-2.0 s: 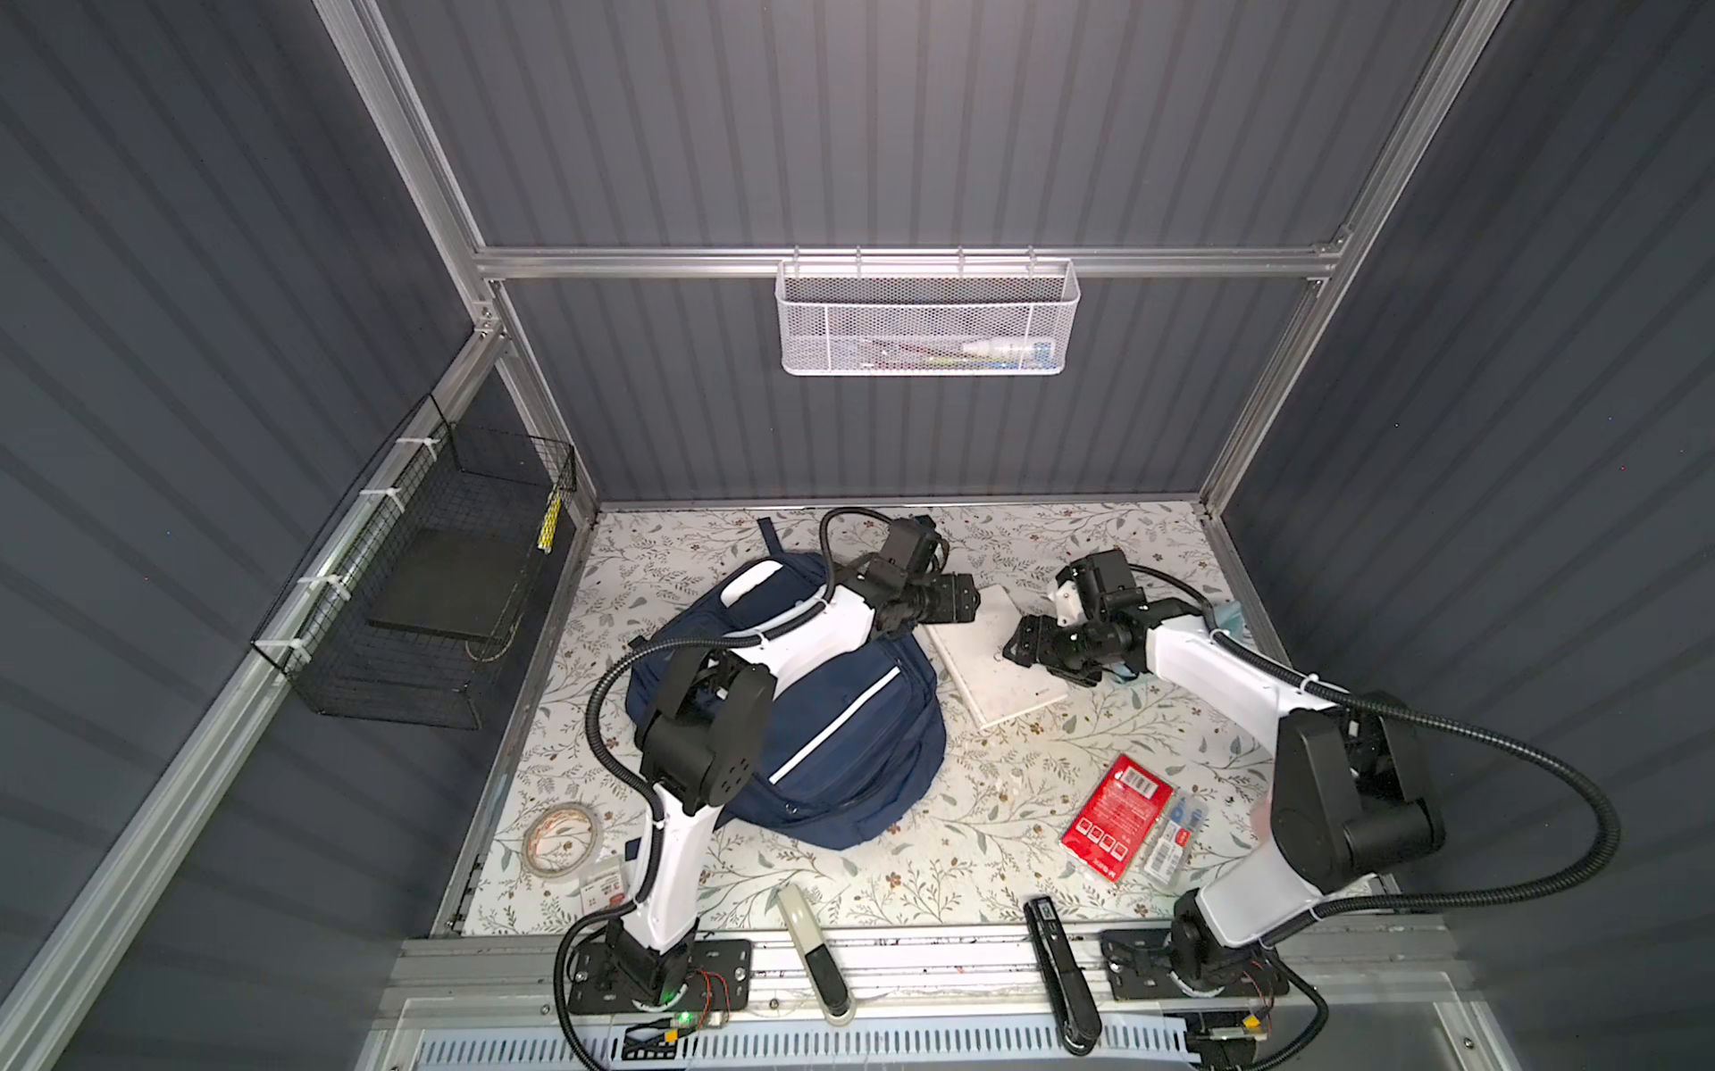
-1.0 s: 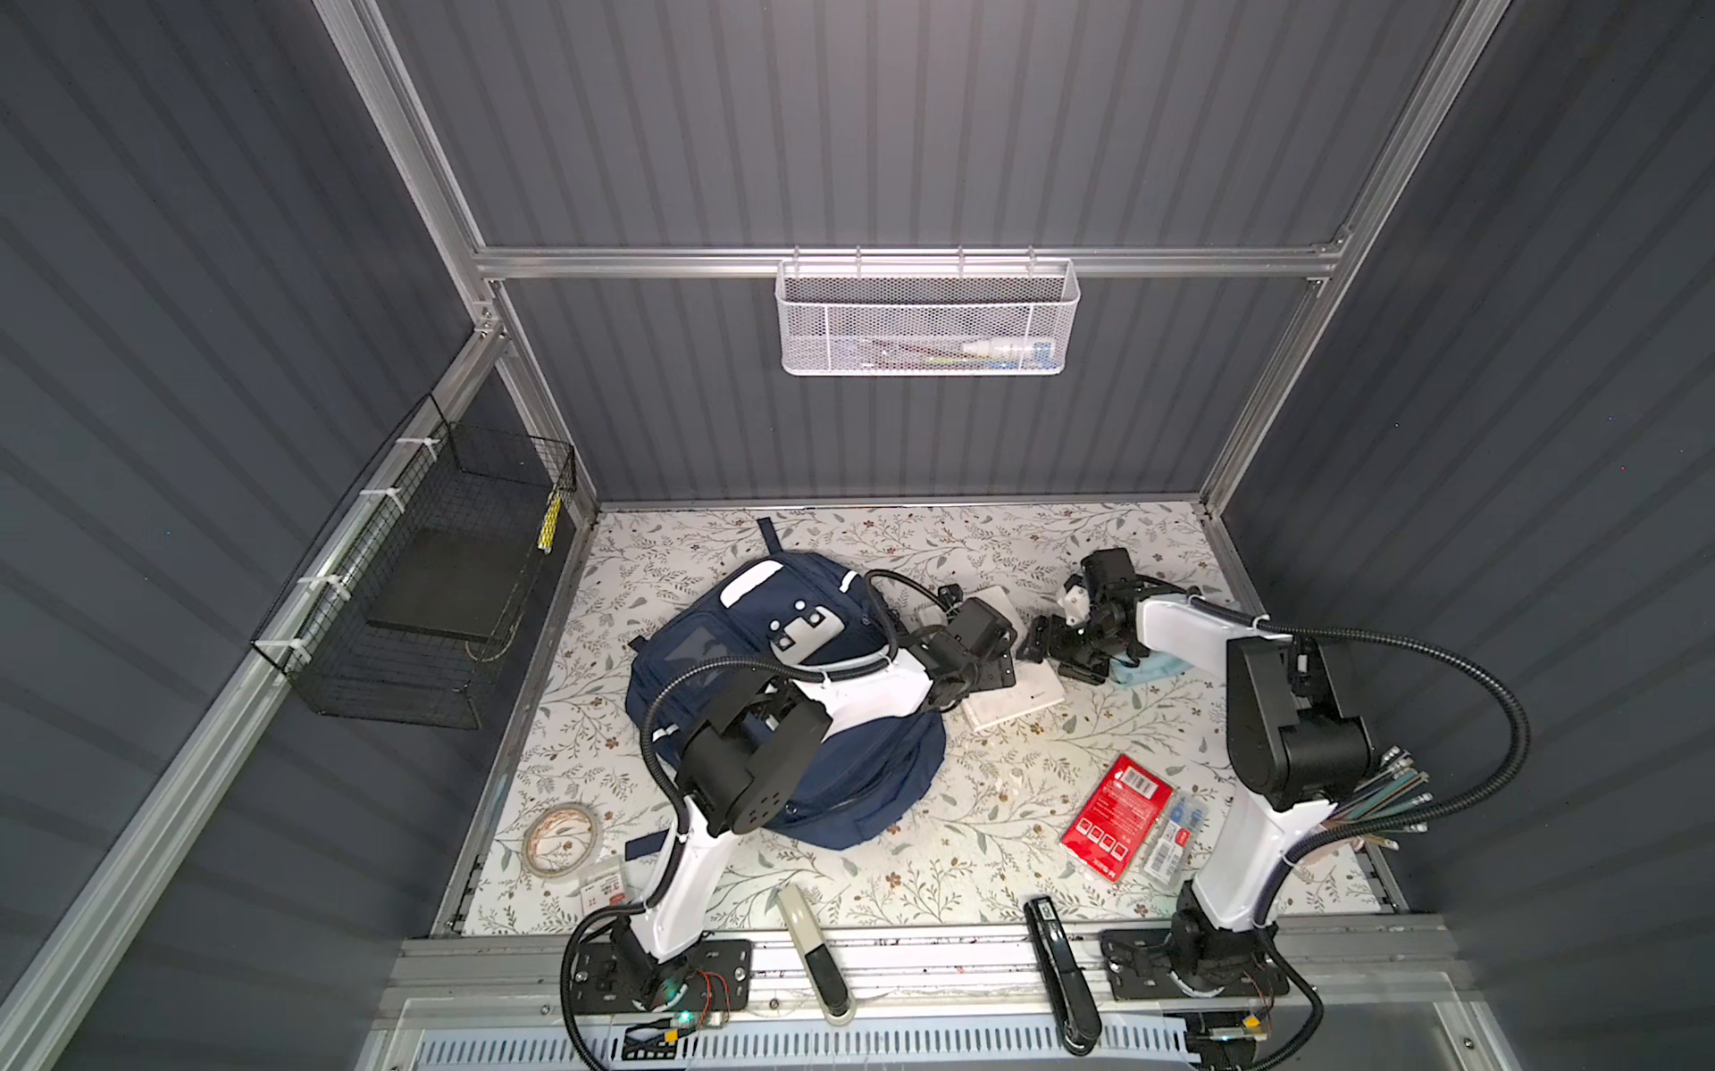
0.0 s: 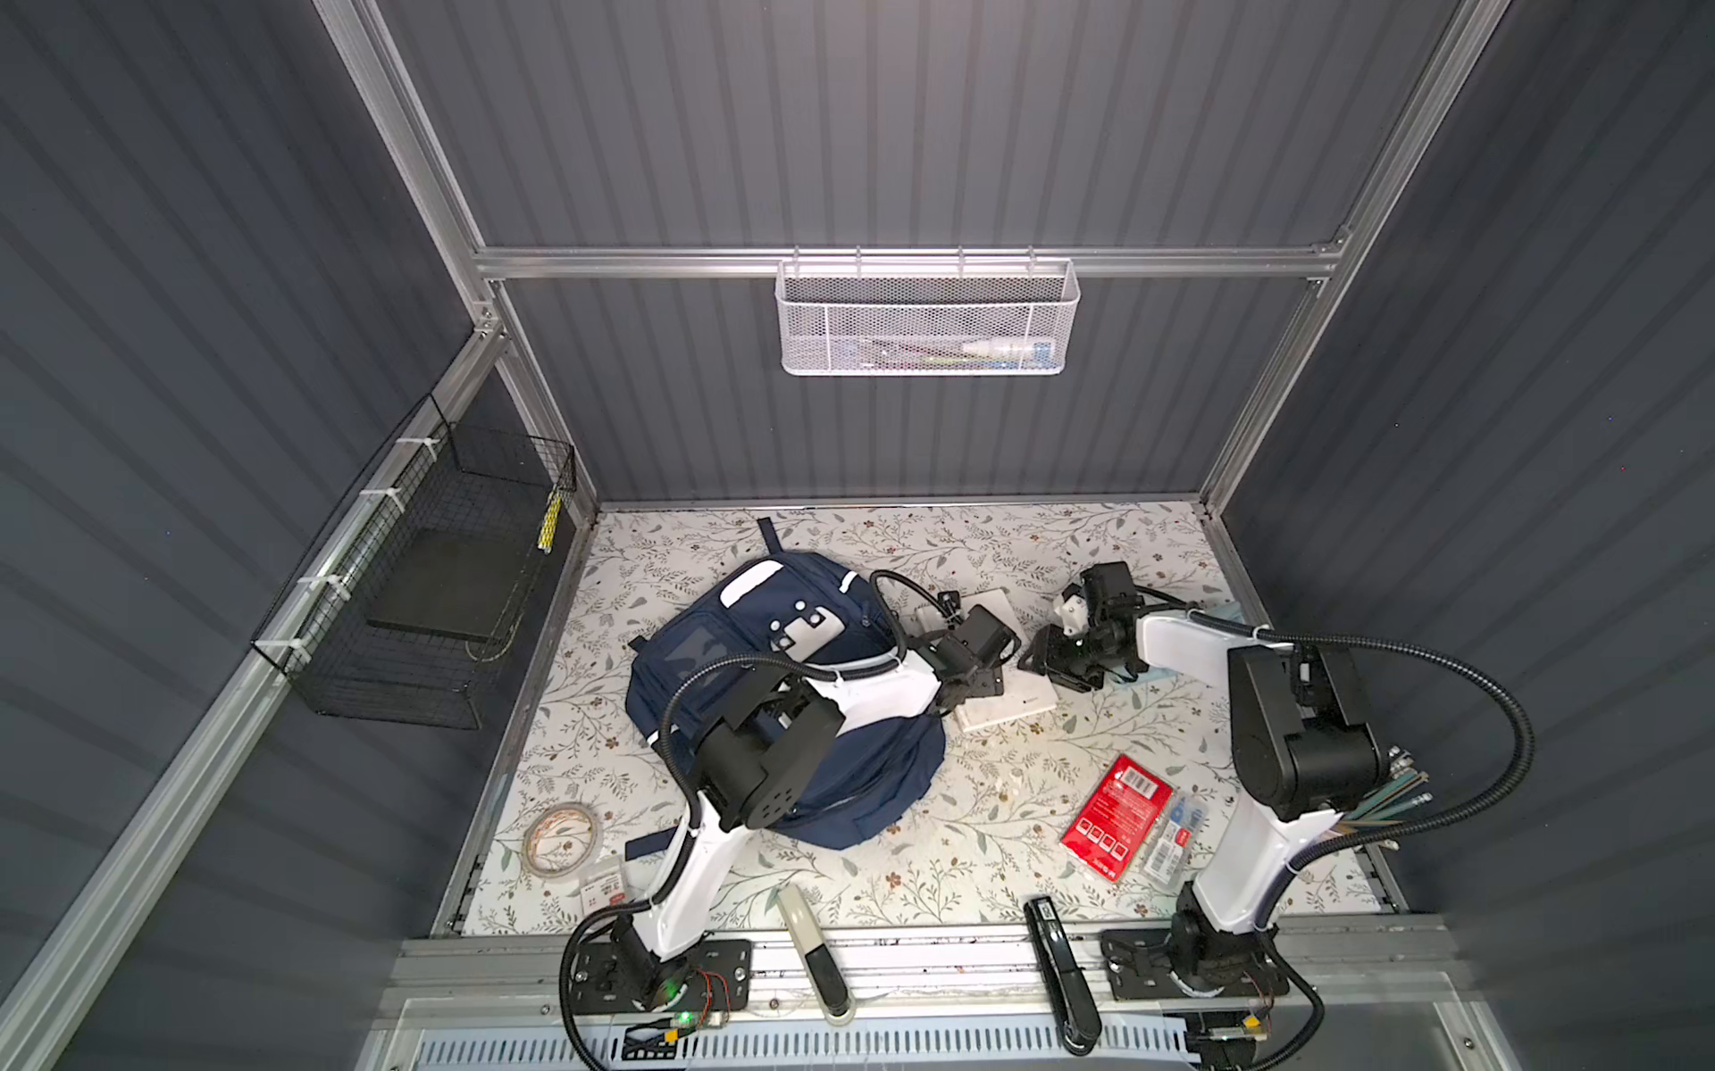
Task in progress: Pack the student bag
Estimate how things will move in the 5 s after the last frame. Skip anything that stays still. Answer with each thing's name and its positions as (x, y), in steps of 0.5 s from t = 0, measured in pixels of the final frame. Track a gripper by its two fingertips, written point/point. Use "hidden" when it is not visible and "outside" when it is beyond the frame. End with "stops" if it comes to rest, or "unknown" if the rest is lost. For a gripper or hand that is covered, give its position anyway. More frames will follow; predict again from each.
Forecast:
white book: (986, 659) (1000, 663) (1008, 664) (1005, 653) (1000, 648) (1003, 640) (1016, 640) (1026, 610) (1042, 629) (1050, 653) (1029, 677)
left gripper: (994, 693)/(1018, 653) (978, 677)/(992, 647) (984, 672)/(992, 645) (978, 661)/(988, 636) (967, 656)/(978, 635) (978, 651)/(988, 639) (995, 647)/(1003, 636) (1000, 621)/(1005, 610) (954, 613)/(970, 586) (908, 750)/(932, 712) (887, 752)/(906, 731)
right gripper: (1024, 656)/(1040, 675) (1028, 678)/(1046, 699) (1038, 682)/(1055, 701) (1032, 662)/(1044, 677) (1026, 653)/(1034, 664) (1024, 649)/(1032, 660) (1030, 635)/(1035, 645) (1045, 594)/(1048, 605) (1058, 616)/(1061, 624) (1064, 640)/(1067, 648) (1040, 664)/(1042, 672)

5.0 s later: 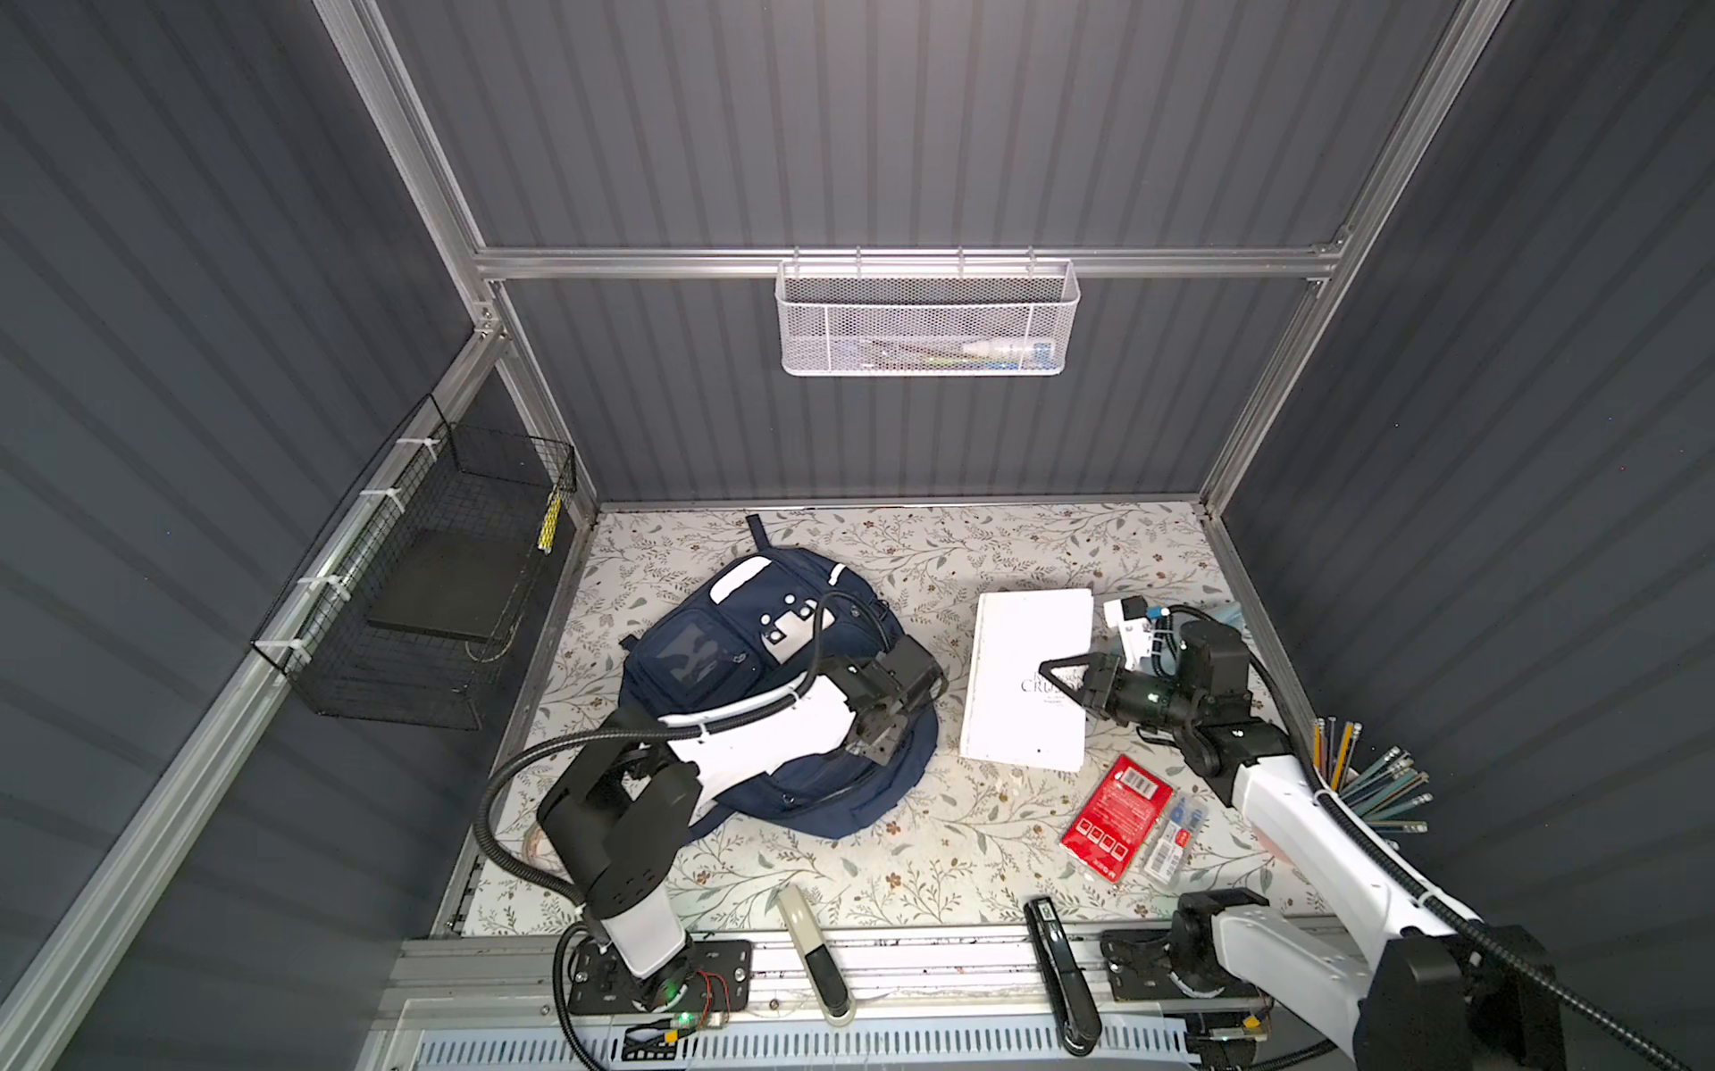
navy blue backpack: (780, 688) (780, 672) (804, 669) (812, 661) (815, 663) (817, 663) (814, 659) (814, 654) (821, 646) (829, 637) (833, 637)
white book: (1029, 677) (949, 710) (857, 672) (839, 648) hidden hidden hidden hidden hidden hidden hidden
left gripper: (887, 752)/(906, 731) (852, 653)/(857, 640) (839, 624)/(841, 610) (833, 605)/(836, 592) (850, 619)/(853, 605) (866, 637)/(869, 623) (809, 712)/(815, 694) (772, 758)/(780, 738) (772, 750)/(779, 735) (778, 734)/(783, 721) (783, 738)/(787, 725)
right gripper: (1040, 664)/(1042, 672) (959, 693)/(962, 702) (884, 664)/(887, 675) (892, 635)/(895, 648) (922, 641)/(925, 658) (958, 675)/(962, 697) (909, 733)/(920, 762) (854, 779)/(871, 811) (810, 785)/(827, 814) (801, 761)/(814, 784) (827, 751)/(836, 769)

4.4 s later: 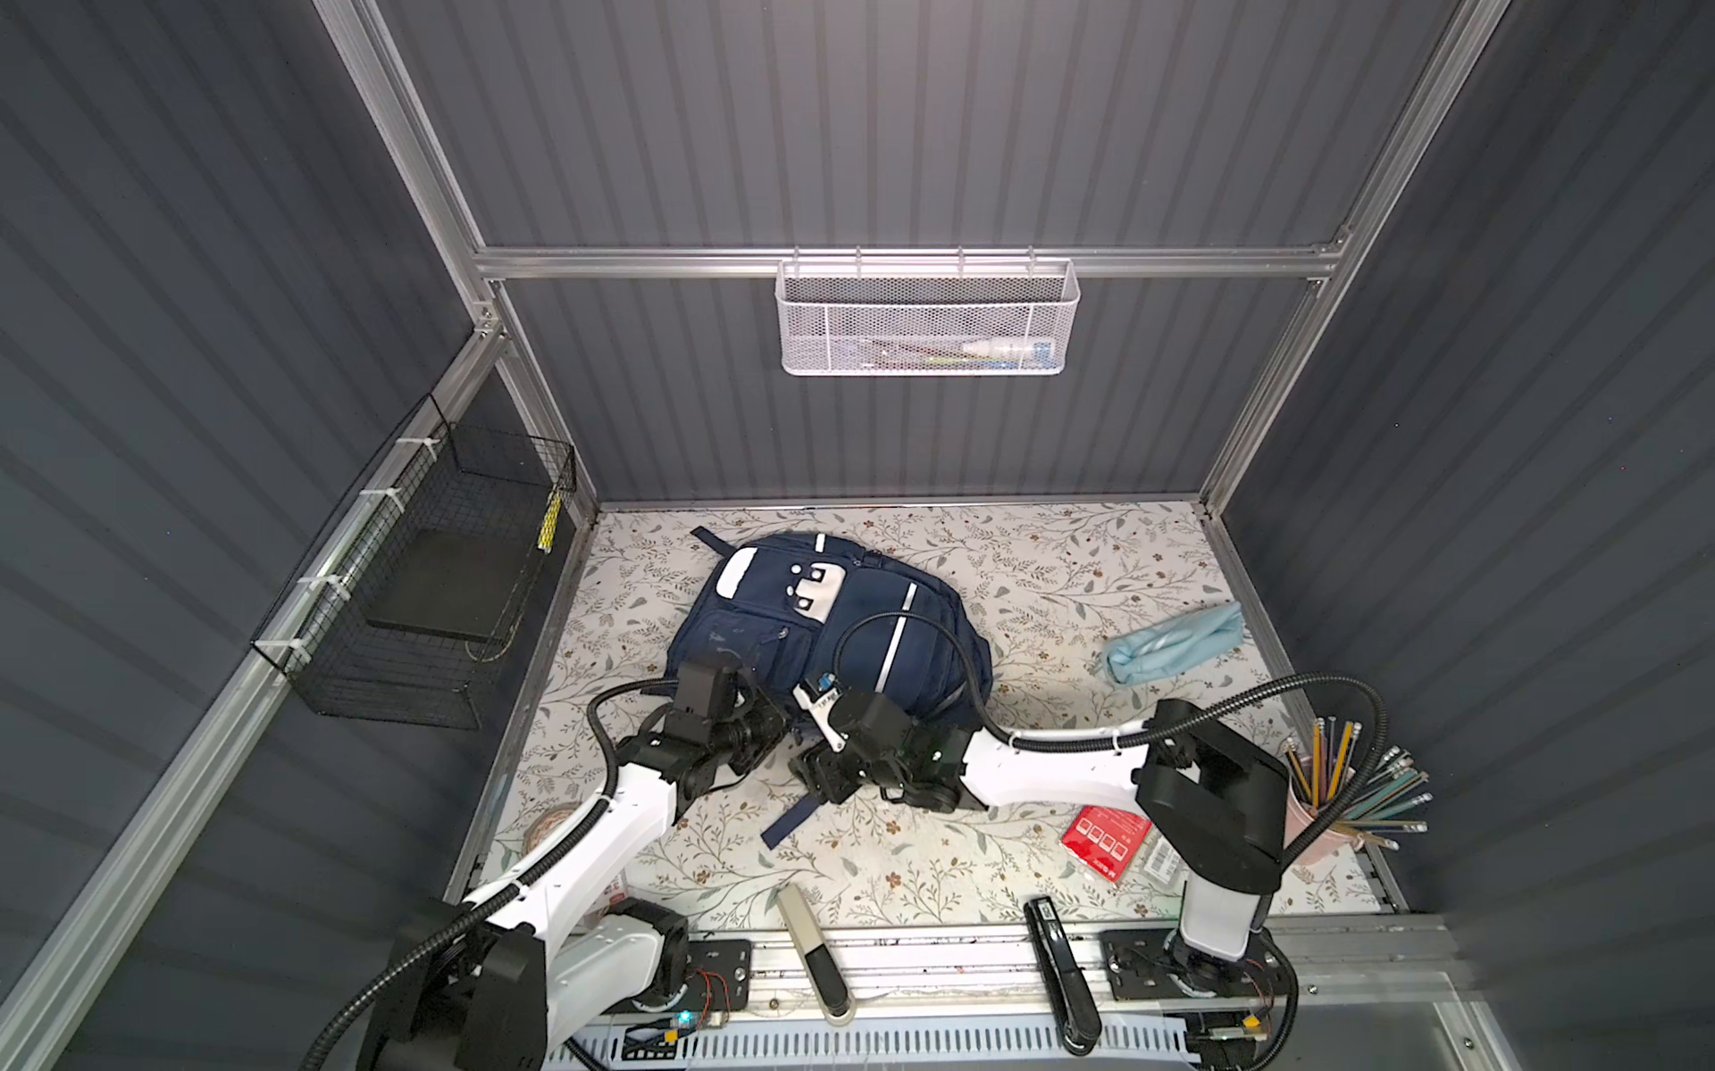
left gripper: (777, 734)/(782, 720) (782, 738)/(786, 724) (788, 741)/(790, 728) (780, 739)/(783, 726) (774, 741)/(777, 727) (775, 725)/(774, 711) (805, 729)/(804, 714) (845, 754)/(848, 738) (825, 754)/(827, 738) (805, 756)/(805, 740) (788, 758)/(788, 742)
right gripper: (796, 763)/(809, 787) (822, 753)/(831, 772) (848, 742)/(853, 756) (906, 733)/(914, 746) (952, 729)/(959, 744) (940, 753)/(948, 770) (914, 771)/(925, 789) (928, 752)/(937, 770) (970, 725)/(981, 748) (992, 706)/(1004, 731) (944, 702)/(953, 722)

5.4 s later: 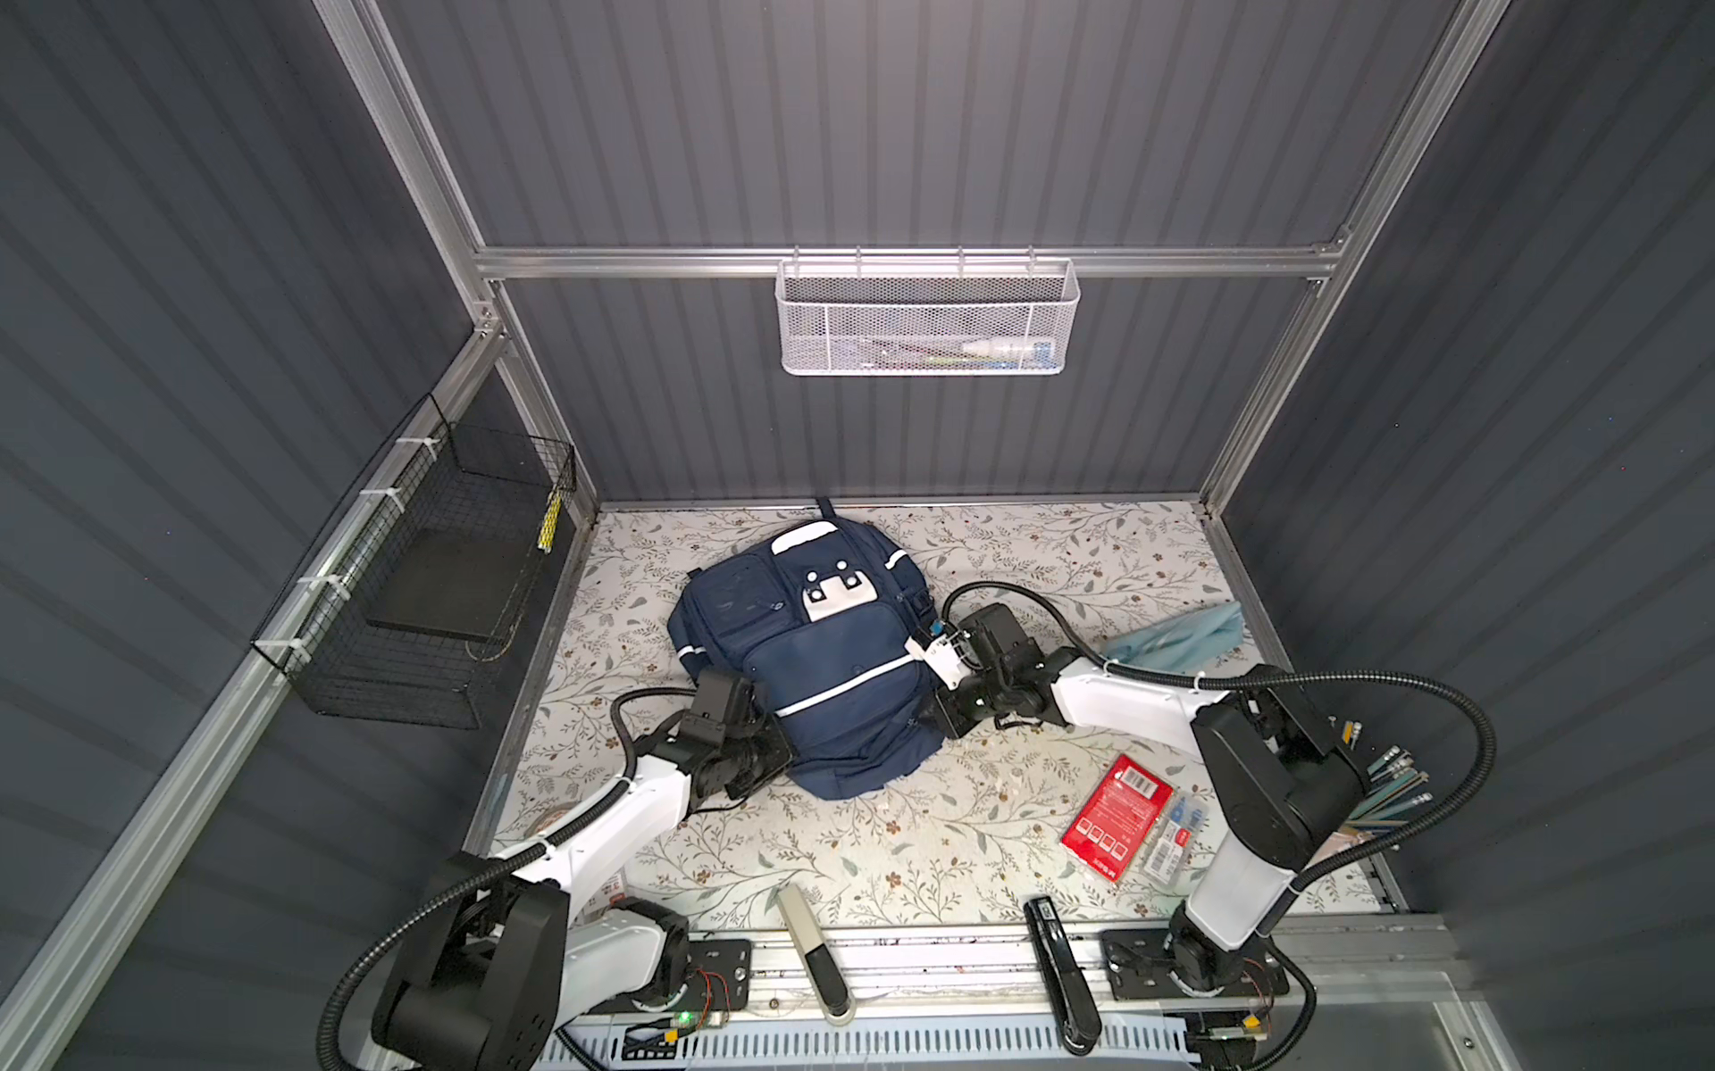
navy blue backpack: (812, 651) (815, 648) (817, 644) (843, 636) (863, 633) (861, 635) (857, 639) (855, 647) (852, 648) (846, 649) (844, 637)
left gripper: (788, 758)/(788, 742) (793, 758)/(793, 742) (791, 747)/(791, 731) (787, 708)/(784, 692) (802, 697)/(799, 681) (817, 712)/(815, 697) (799, 698)/(795, 685) (792, 707)/(789, 693) (788, 715)/(785, 701) (778, 720)/(775, 707) (758, 703)/(754, 688)
right gripper: (927, 704)/(938, 720) (949, 702)/(957, 718) (954, 681)/(961, 695) (913, 703)/(921, 718) (881, 730)/(889, 746) (903, 729)/(911, 744) (953, 692)/(960, 706) (984, 651)/(992, 669) (973, 592)/(983, 612) (963, 585)/(970, 601) (972, 617)/(979, 633)

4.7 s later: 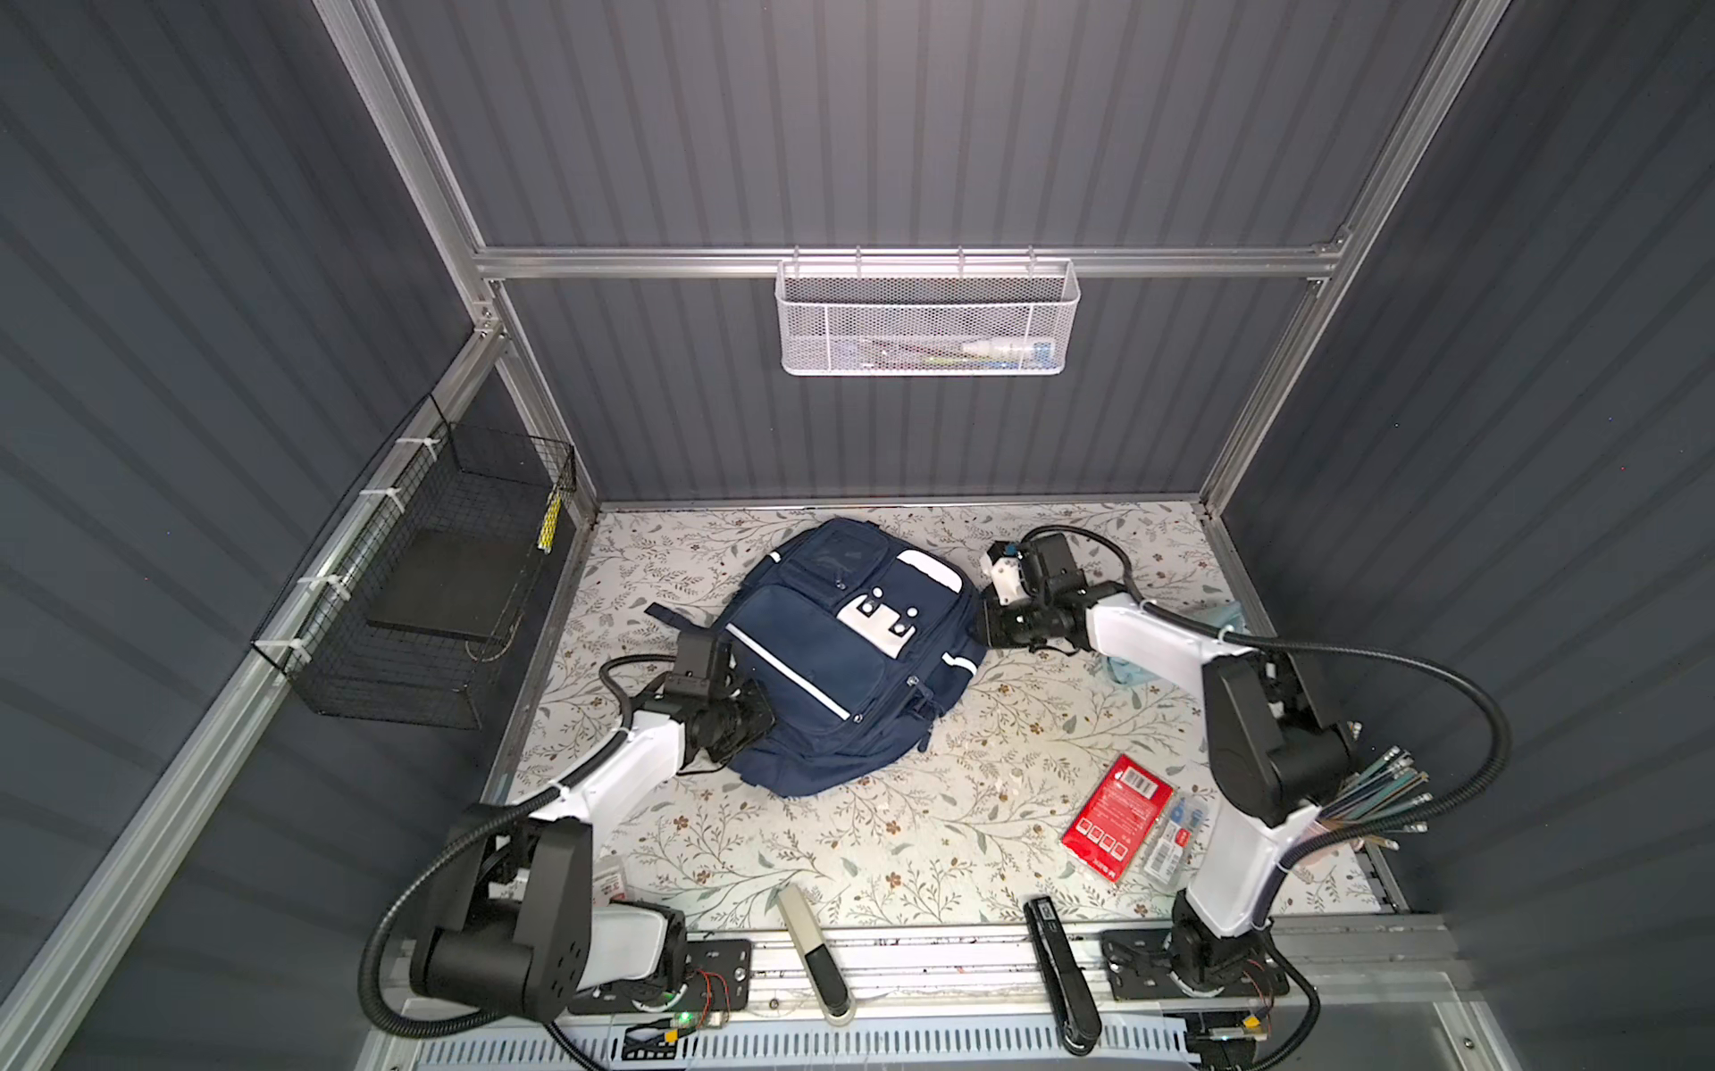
navy blue backpack: (841, 651) (846, 627) (849, 613) (843, 613) (839, 635) (839, 640) (841, 642) (846, 647) (855, 637) (879, 635) (879, 635)
left gripper: (769, 723)/(766, 710) (751, 689)/(746, 674) (754, 684)/(747, 668) (772, 693)/(766, 677) (832, 715)/(831, 699) (857, 736)/(859, 717) (856, 738)/(863, 720) (833, 730)/(836, 714) (779, 692)/(779, 676) (822, 702)/(822, 686) (831, 704)/(831, 688)
right gripper: (978, 616)/(983, 632) (968, 617)/(977, 634) (964, 626)/(974, 640) (948, 640)/(958, 653) (926, 692)/(939, 705) (919, 704)/(932, 718) (919, 708)/(932, 721) (919, 716)/(932, 729) (932, 700)/(945, 714) (899, 720)/(912, 735) (907, 715)/(920, 731)

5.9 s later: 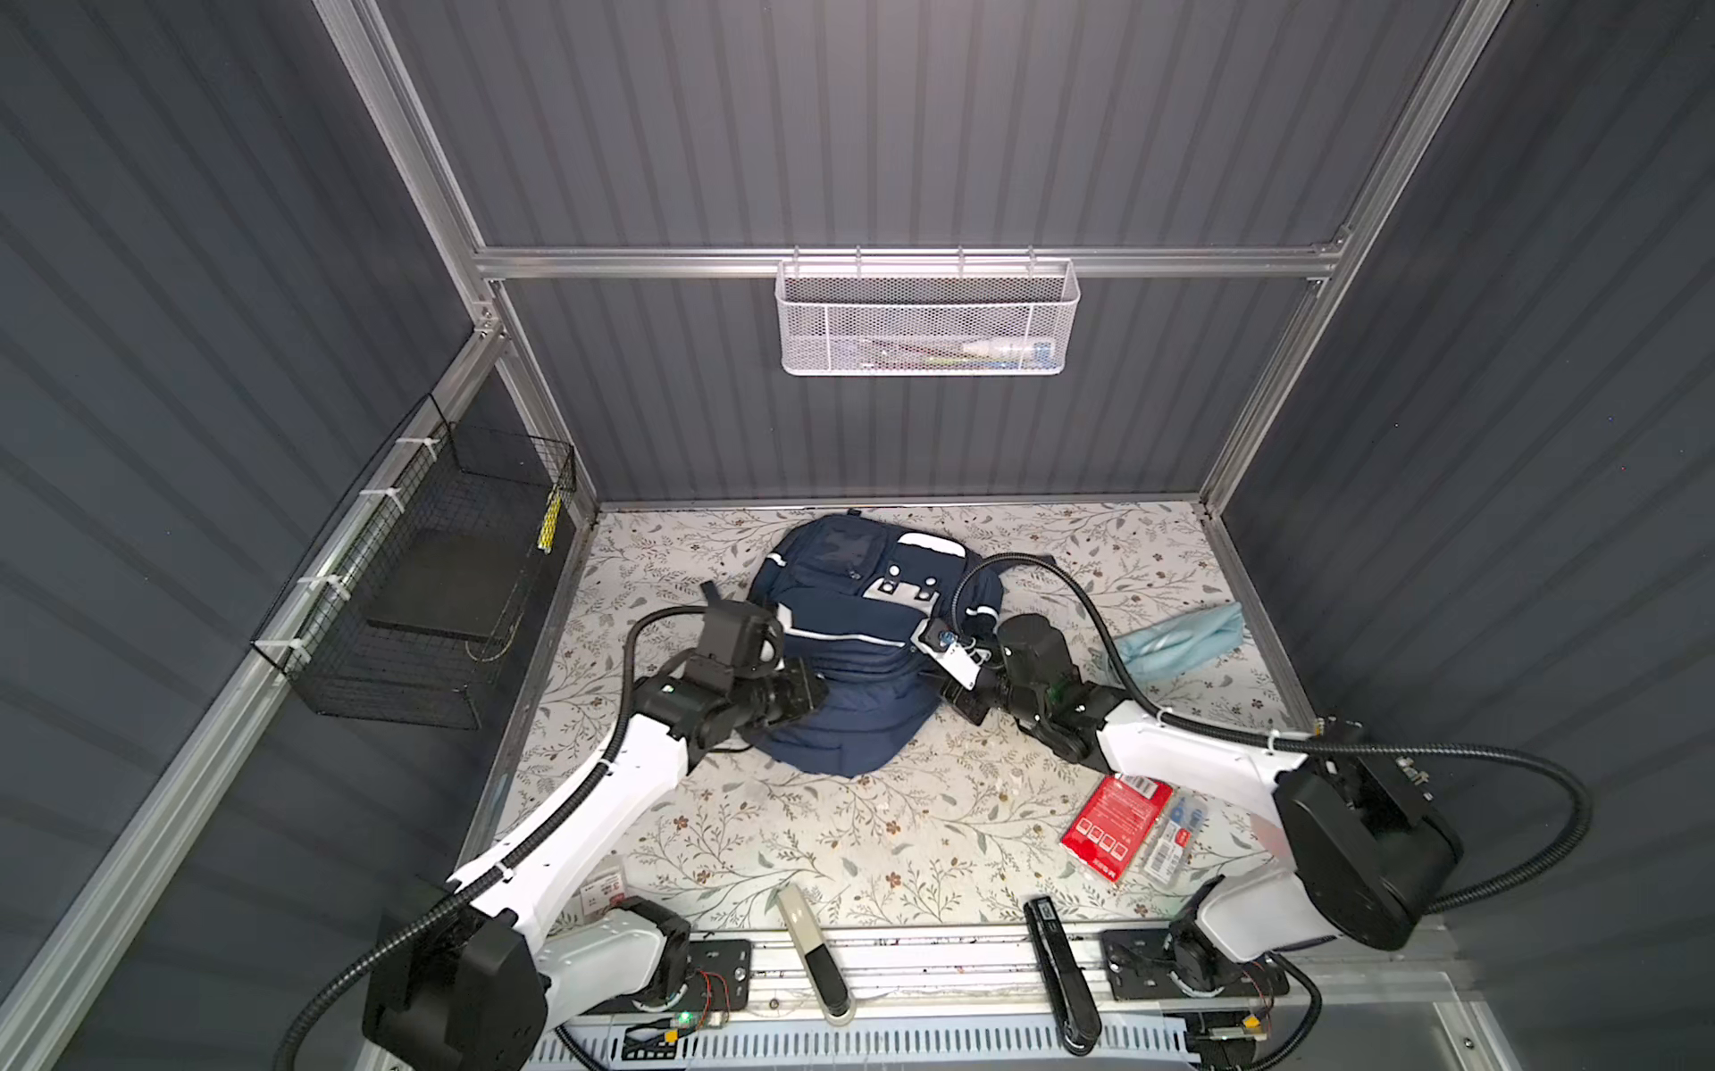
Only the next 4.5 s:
left gripper: (820, 699)/(820, 683) (851, 706)/(851, 690) (805, 692)/(805, 676) (810, 695)/(810, 678) (860, 710)/(860, 695) (811, 681)/(811, 667) (781, 682)/(780, 668) (756, 691)/(753, 677) (858, 712)/(871, 689) (941, 728)/(965, 699)
right gripper: (946, 691)/(959, 707) (929, 710)/(942, 724) (935, 719)/(948, 733) (943, 714)/(957, 727) (928, 727)/(941, 741) (938, 733)/(952, 746) (943, 716)/(956, 729) (946, 693)/(959, 707) (1044, 661)/(1059, 679) (1123, 635)/(1139, 656)

